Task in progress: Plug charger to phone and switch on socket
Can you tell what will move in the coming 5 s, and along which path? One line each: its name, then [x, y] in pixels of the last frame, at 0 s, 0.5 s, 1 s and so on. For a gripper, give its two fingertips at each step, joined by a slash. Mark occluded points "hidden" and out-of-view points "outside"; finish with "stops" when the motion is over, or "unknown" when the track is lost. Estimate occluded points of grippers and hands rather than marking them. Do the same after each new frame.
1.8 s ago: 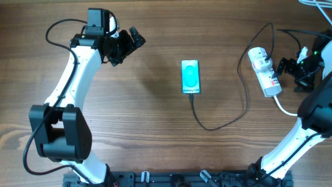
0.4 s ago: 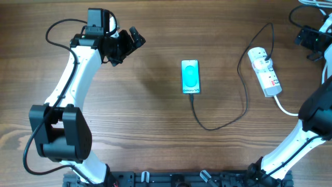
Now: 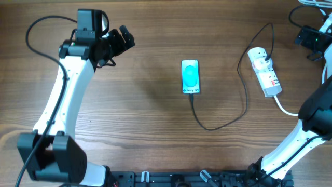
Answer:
robot's left gripper: [112, 52]/[132, 39] [132, 82]/[152, 76] [116, 105]/[135, 98] [107, 112]/[126, 103] [98, 103]/[119, 97] [91, 101]/[115, 97] stops
robot's right gripper: [299, 36]/[323, 46] [300, 36]/[323, 46] [300, 36]/[323, 46] [300, 36]/[323, 46] [300, 36]/[323, 46] [300, 36]/[323, 46] [300, 36]/[323, 46] [300, 36]/[323, 46] [300, 36]/[323, 46] [319, 14]/outside outside

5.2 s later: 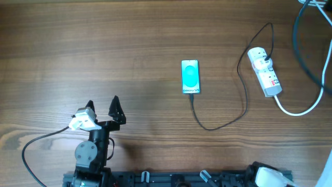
robot's right gripper: outside outside [256, 40]/[287, 42] [238, 92]/[263, 94] [233, 116]/[257, 119] [235, 114]/[259, 116] [231, 92]/[255, 92] [227, 101]/[251, 99] [228, 105]/[253, 101] [232, 99]/[260, 93] [233, 99]/[262, 93]

